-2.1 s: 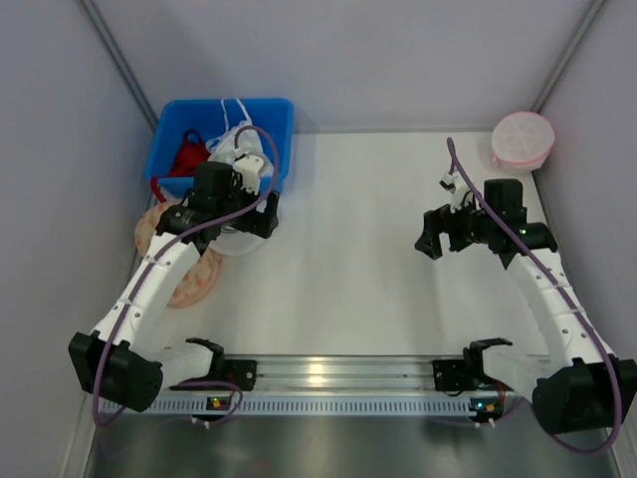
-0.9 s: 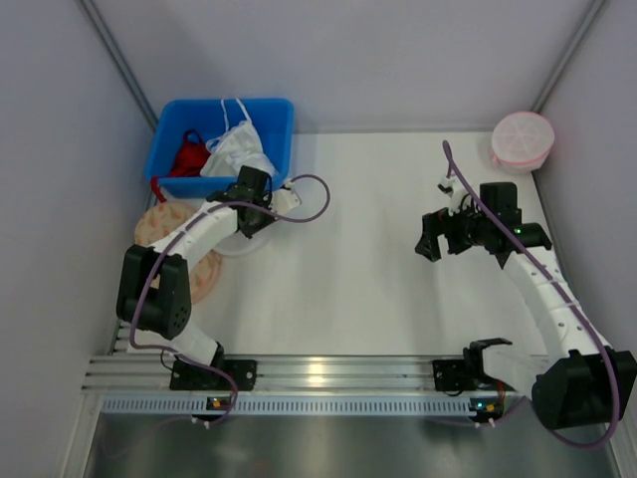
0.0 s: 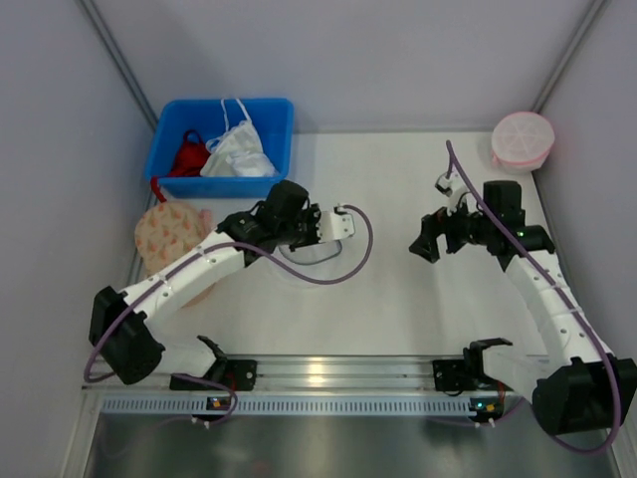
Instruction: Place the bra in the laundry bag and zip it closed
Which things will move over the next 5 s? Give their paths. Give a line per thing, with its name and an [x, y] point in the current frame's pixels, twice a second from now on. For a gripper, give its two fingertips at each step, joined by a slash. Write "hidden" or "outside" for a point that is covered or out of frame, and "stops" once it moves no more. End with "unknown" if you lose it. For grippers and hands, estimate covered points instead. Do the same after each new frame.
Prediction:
red bra: [188, 159] [188, 159] [188, 159] [188, 159] [188, 159] [188, 159] [188, 159] [188, 159] [189, 159] [192, 152] [196, 126]
white mesh laundry bag with grey zipper: [309, 256] [337, 267] [350, 279] [363, 279] [387, 240] [403, 230] [399, 246] [400, 246] [400, 246] [400, 245] [402, 240]
robot's left gripper: [315, 230]/[315, 230] [347, 229]/[347, 229] [360, 230]/[360, 230] [340, 205]/[352, 220] [326, 219]/[345, 226] [325, 211]/[347, 216] [239, 124]/[266, 124] [173, 127]/[199, 124] [182, 160]/[203, 159] [199, 156]/[199, 156] [193, 103]/[193, 103]
robot's right gripper: [410, 247]/[433, 229] [392, 237]/[408, 216] [369, 242]/[382, 225] [381, 217]/[381, 217] [411, 185]/[411, 185] [449, 196]/[449, 196] [439, 205]/[456, 226] [448, 212]/[472, 230] [442, 211]/[468, 225] [409, 223]/[428, 227] [402, 230]/[414, 232]

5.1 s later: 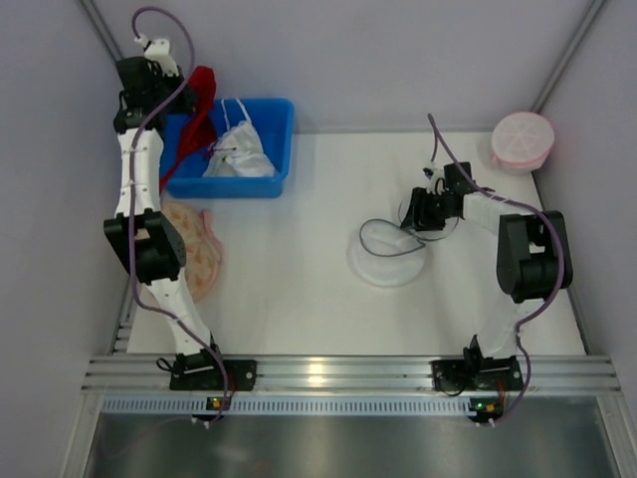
red bra: [196, 122] [245, 149] [292, 193] [317, 232] [341, 244] [367, 249] [378, 261] [382, 260] [384, 251] [382, 246] [363, 254]
white mesh laundry bag with grey zipper: [402, 239] [403, 220] [405, 209] stops
robot's left gripper: [195, 96]/[195, 96] [231, 110]/[231, 110] [283, 184]/[283, 184] [306, 217]/[306, 217] [307, 220]/[307, 222] [286, 244]/[299, 255] [305, 286]/[308, 306] [352, 303]/[351, 325] [374, 305]/[374, 324] [345, 305]/[345, 305] [288, 250]/[288, 250]
robot's right gripper: [402, 227]/[413, 229] [395, 191]/[412, 193] [402, 159]/[427, 131] [355, 218]/[363, 173] [355, 187]/[355, 187] [372, 221]/[372, 221] [384, 206]/[384, 206] [395, 212]/[395, 212] [402, 212]/[402, 212] [408, 210]/[408, 210] [419, 215]/[419, 215]

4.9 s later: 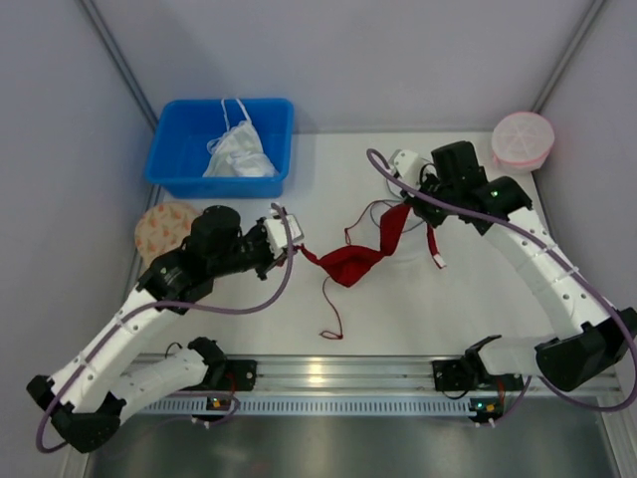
red bra: [367, 250] [348, 280] [332, 308] [334, 293] [336, 276] [338, 281] [340, 270] stops
robot's left gripper: [296, 250]/[296, 250] [225, 261]/[225, 261] [228, 277]/[228, 277] [227, 241]/[227, 241] [198, 237]/[198, 237] [239, 257]/[239, 257] [254, 245]/[254, 245] [298, 255]/[298, 255] [310, 277]/[318, 284] [304, 239]/[321, 255] [302, 238]/[321, 255]
robot's right gripper: [417, 211]/[417, 211] [422, 260]/[422, 260] [406, 306]/[406, 306] [418, 251]/[418, 251] [439, 262]/[439, 262] [395, 279]/[395, 279] [377, 250]/[378, 250] [377, 257]/[380, 254] [388, 248]/[396, 240] [424, 265]/[430, 256] [432, 273]/[436, 260]

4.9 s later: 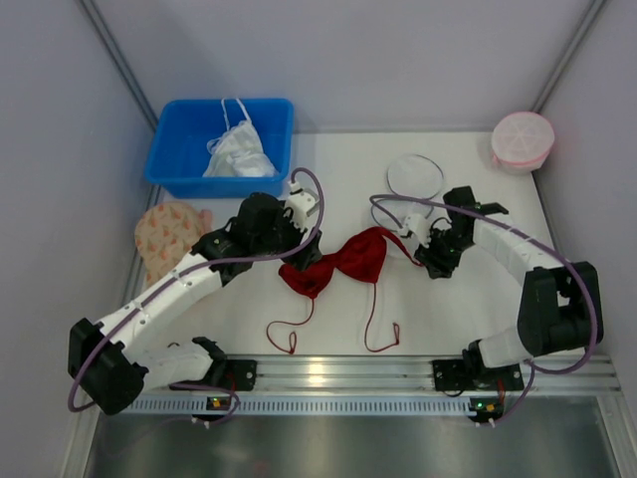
robot's left gripper: [302, 238]/[321, 255] [301, 238]/[320, 256] [298, 238]/[317, 256] [291, 235]/[312, 253] [268, 233]/[293, 250] [267, 248]/[286, 268] [295, 309]/[284, 335] [302, 331]/[286, 339] [303, 334]/[289, 339] [294, 340]/[294, 340] [356, 297]/[356, 297]
robot's right gripper: [432, 276]/[436, 264] [430, 273]/[432, 261] [431, 268]/[431, 268] [400, 272]/[400, 272] [356, 285]/[356, 285] [347, 283]/[348, 276] [368, 245]/[375, 228] [391, 228]/[403, 213] [392, 232]/[404, 218] stops

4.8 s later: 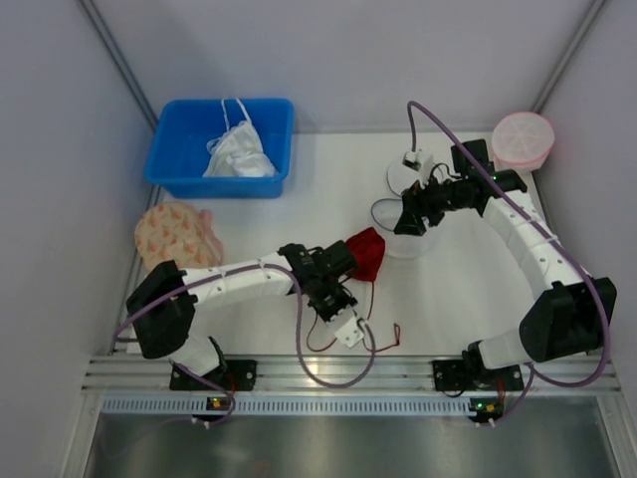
robot's left gripper: [340, 315]/[340, 315] [356, 257]/[356, 257] [327, 229]/[327, 229] [319, 233]/[319, 248] [390, 281]/[388, 299] [404, 313]/[411, 329] [392, 320]/[399, 332] [390, 327]/[390, 327] [360, 299]/[360, 299] [330, 243]/[330, 243] [321, 241]/[321, 241]
robot's right gripper: [396, 230]/[407, 217] [397, 231]/[408, 218] [397, 232]/[409, 219] [401, 234]/[413, 222] [441, 237]/[455, 229] [450, 248]/[464, 241] [450, 255]/[464, 249] [453, 256]/[467, 250] [452, 256]/[465, 250] [448, 256]/[460, 250] [424, 260]/[435, 253]

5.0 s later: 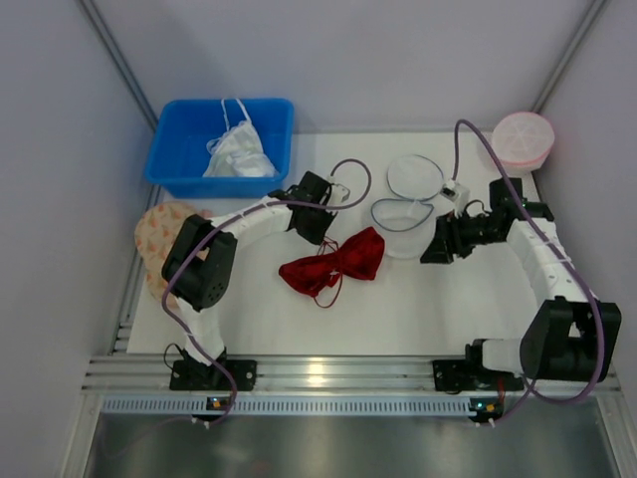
red bra: [334, 264] [334, 264] [333, 263] [330, 264] [316, 267] [314, 277] stops
robot's left gripper: [320, 241]/[321, 242] [285, 228]/[298, 234] [266, 258]/[278, 259] [275, 270]/[285, 268] [283, 273]/[284, 273] [285, 273]/[285, 273] [277, 276]/[291, 268] [286, 281]/[296, 275] [298, 279]/[298, 279] [299, 277]/[299, 276] [296, 279]/[303, 274]
robot's right gripper: [421, 259]/[432, 253] [393, 249]/[404, 244] [378, 250]/[386, 246] [371, 242]/[371, 242] [331, 247]/[331, 247] [304, 279]/[304, 279] [297, 288]/[297, 288] [296, 287]/[296, 287] [296, 280]/[298, 277] [321, 252]/[321, 252] [317, 273]/[317, 273]

